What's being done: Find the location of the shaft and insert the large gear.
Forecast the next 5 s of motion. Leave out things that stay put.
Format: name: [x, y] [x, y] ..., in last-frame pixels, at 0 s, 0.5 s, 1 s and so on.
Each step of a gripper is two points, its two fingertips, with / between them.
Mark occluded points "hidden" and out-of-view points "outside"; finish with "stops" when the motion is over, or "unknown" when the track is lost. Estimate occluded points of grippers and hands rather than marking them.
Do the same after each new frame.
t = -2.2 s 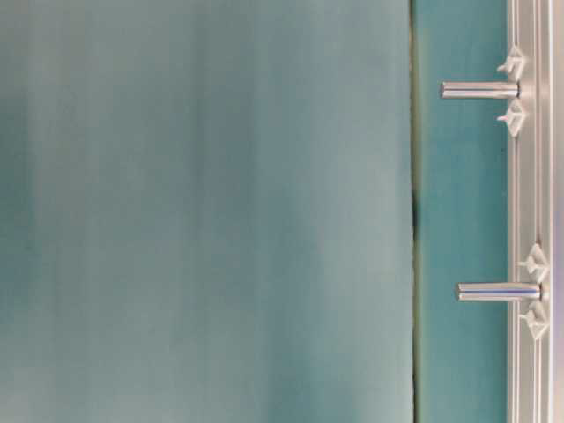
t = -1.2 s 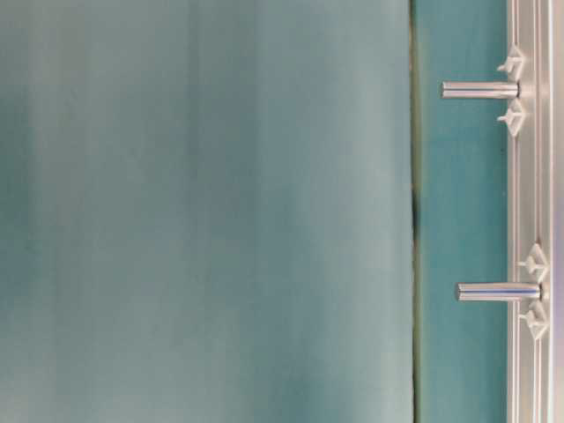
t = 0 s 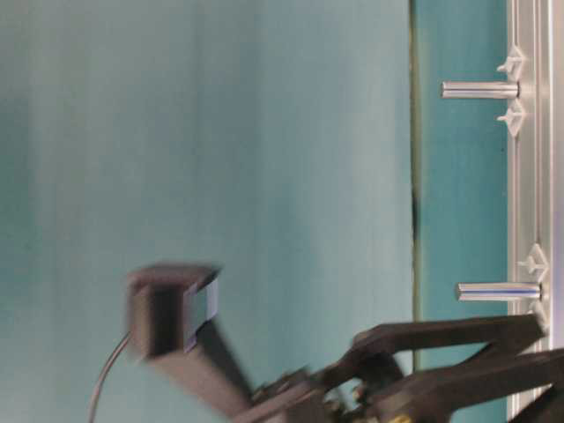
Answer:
large blue gear: hidden hidden hidden hidden hidden hidden hidden hidden hidden [498, 180] [393, 111]
robot's left gripper: [495, 294]/outside [551, 284]/outside [554, 281]/outside outside outside outside outside outside [556, 229]/outside [401, 152]/[435, 140] [328, 107]/[349, 85]

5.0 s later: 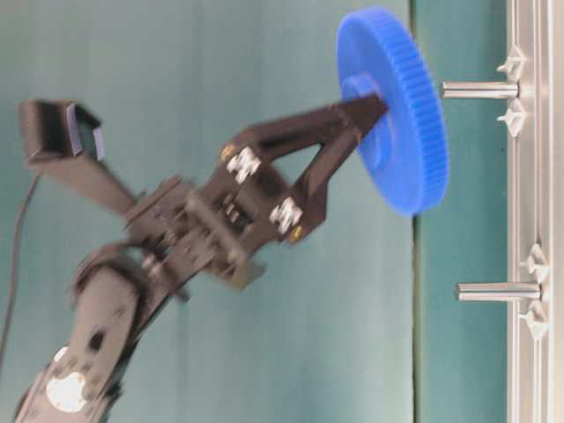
large blue gear: [392, 111] [431, 75] [439, 82] [441, 86] stops
robot's left gripper: [327, 107]/[349, 85] [364, 69]/[395, 44] [381, 82]/[414, 57] [382, 95]/[414, 72] [398, 108]/[431, 86] [391, 88]/[424, 64] [384, 77]/[416, 51] [379, 75]/[413, 45] [351, 60]/[382, 27] [348, 99]/[374, 69] [362, 102]/[390, 73]

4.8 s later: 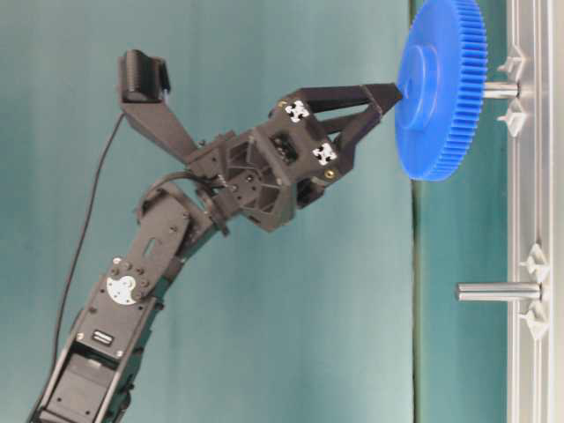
large blue gear: [441, 87] [438, 88] [462, 88] [489, 89] [501, 89] stops
robot's left gripper: [357, 101]/[384, 71] [362, 105]/[389, 76] [378, 82]/[408, 49] [363, 85]/[390, 52] [332, 89]/[353, 56] [297, 125]/[303, 91] [242, 163]/[235, 140] [227, 223]/[214, 215] [217, 270]/[201, 275] [222, 302]/[209, 315] [233, 328]/[221, 346]

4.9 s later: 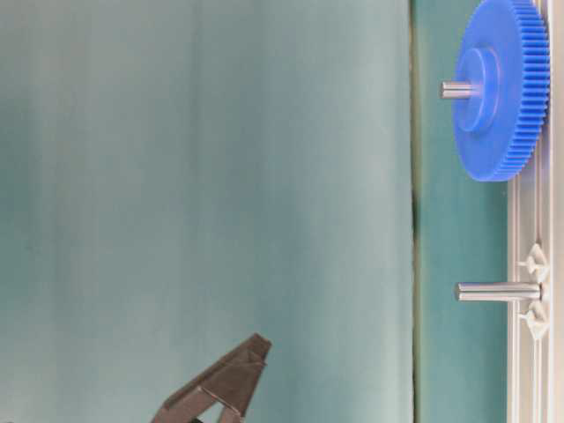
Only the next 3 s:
robot's left gripper: [231, 326]/[219, 344] [235, 331]/[223, 350] [246, 339]/[238, 360] [244, 354]/[231, 377] [243, 367]/[229, 393] [240, 373]/[226, 400] [241, 374]/[227, 401]

